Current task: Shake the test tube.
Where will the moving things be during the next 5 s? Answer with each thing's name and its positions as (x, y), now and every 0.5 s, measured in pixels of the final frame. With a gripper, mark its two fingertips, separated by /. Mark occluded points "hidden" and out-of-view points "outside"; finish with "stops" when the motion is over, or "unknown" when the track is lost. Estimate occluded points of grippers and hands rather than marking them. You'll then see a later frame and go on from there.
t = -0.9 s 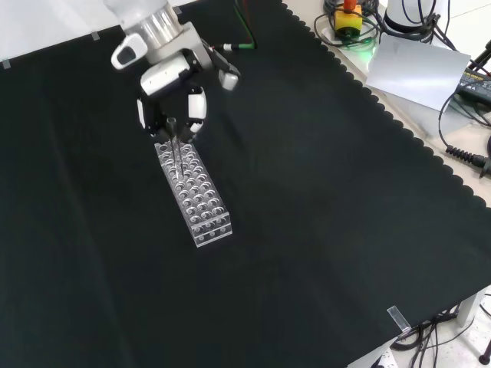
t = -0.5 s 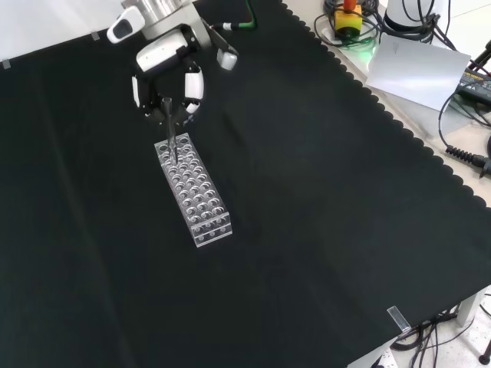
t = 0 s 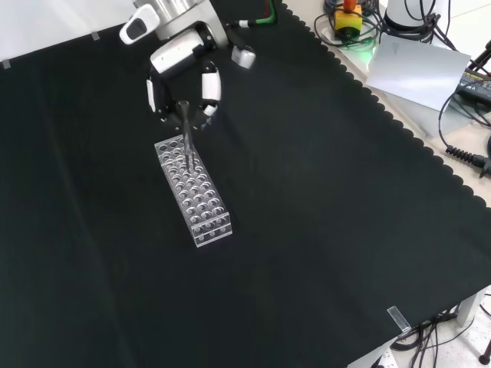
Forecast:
clear test tube: (187, 136) (199, 140) (173, 90) (152, 30) (157, 51) (180, 105) (185, 111) (171, 85) (156, 59) (166, 75) (189, 112)
robot gripper: (177, 125)/(193, 123) (189, 125)/(206, 123) (165, 76)/(182, 76) (144, 18)/(161, 20) (149, 38)/(166, 40) (171, 93)/(188, 93) (176, 99)/(193, 99) (162, 73)/(179, 74) (148, 48)/(165, 48) (158, 64)/(174, 64) (180, 100)/(196, 100)

